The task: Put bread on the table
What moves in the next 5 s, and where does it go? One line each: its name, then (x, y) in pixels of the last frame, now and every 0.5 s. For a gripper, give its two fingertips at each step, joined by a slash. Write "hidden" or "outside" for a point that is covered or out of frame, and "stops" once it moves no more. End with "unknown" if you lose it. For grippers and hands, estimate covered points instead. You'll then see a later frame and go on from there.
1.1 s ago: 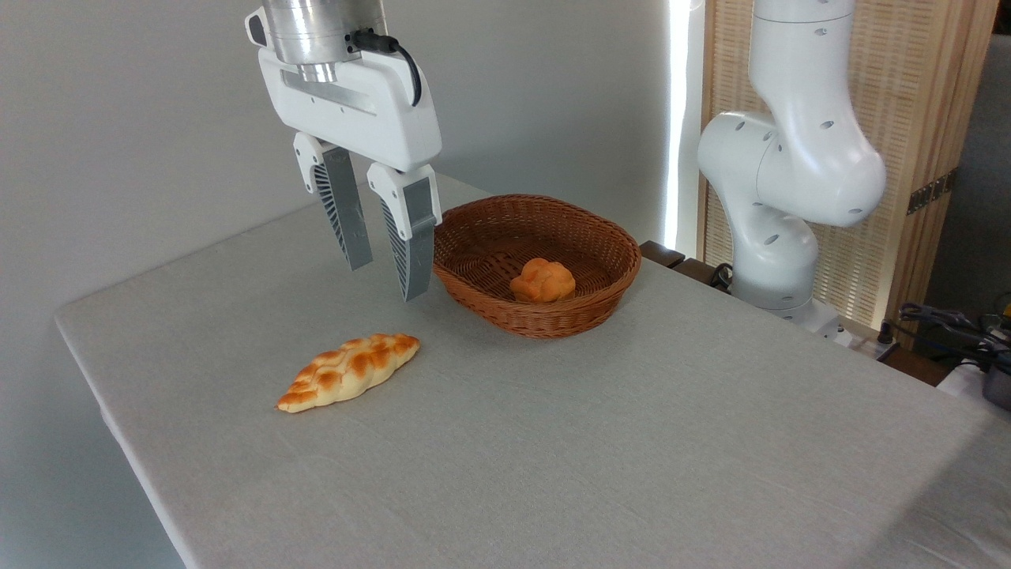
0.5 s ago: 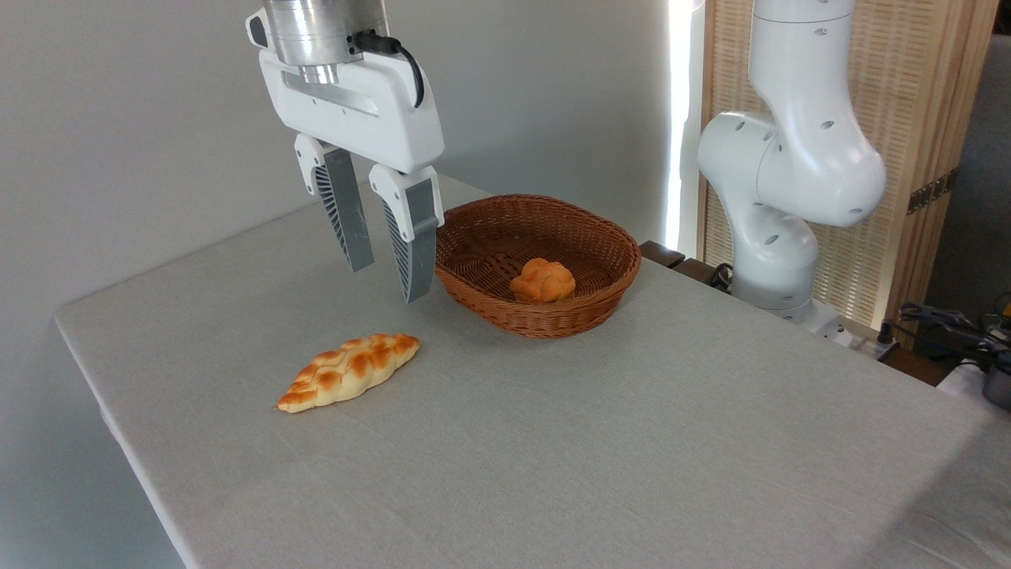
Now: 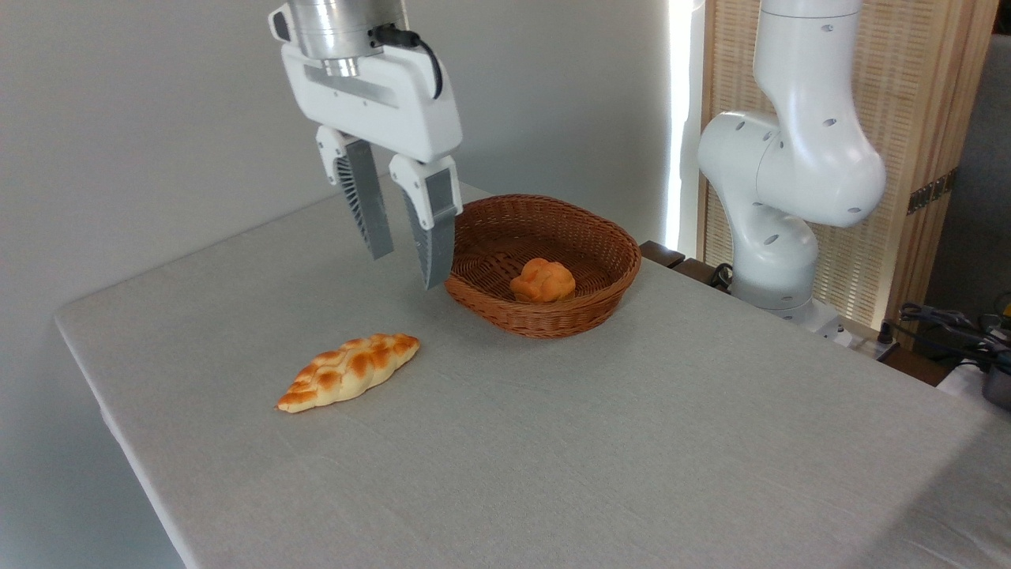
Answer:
round orange bread roll: (542, 284) (542, 284) (542, 284) (542, 284) (542, 284) (542, 284) (542, 284) (529, 202) (496, 273) (463, 343) (436, 400)
robot gripper: (382, 254)/(436, 284) (487, 218)/(531, 245) (525, 261)/(562, 288) (522, 265)/(559, 293) (520, 269)/(556, 298) (519, 274)/(552, 301) (526, 283)/(547, 299) (515, 199)/(531, 210) (474, 260)/(500, 281) (434, 321)/(470, 352) (397, 359)/(442, 397)

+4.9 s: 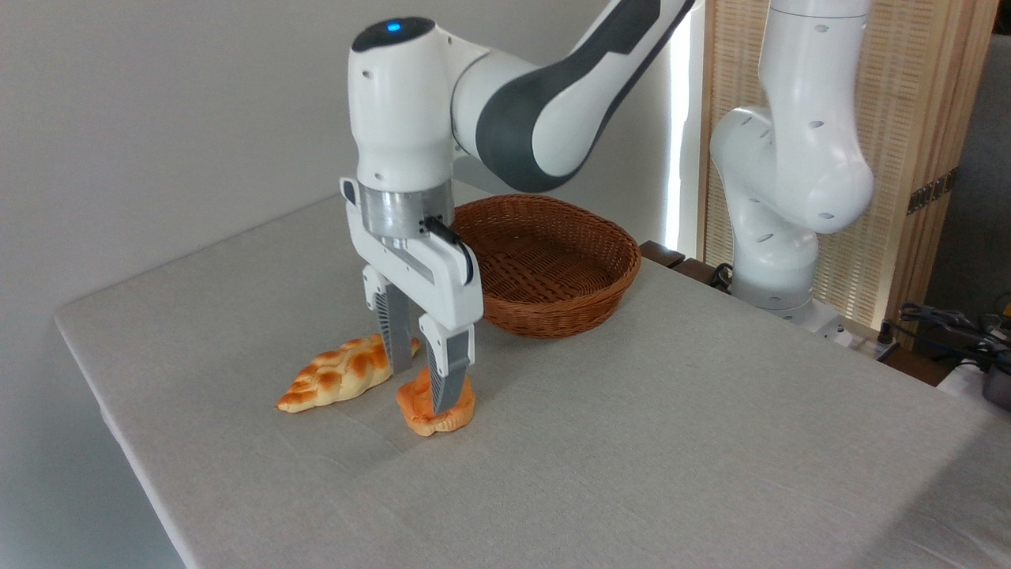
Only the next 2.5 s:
robot gripper: (401, 370)/(445, 409) (378, 315)/(426, 349) (355, 259)/(408, 289) stops

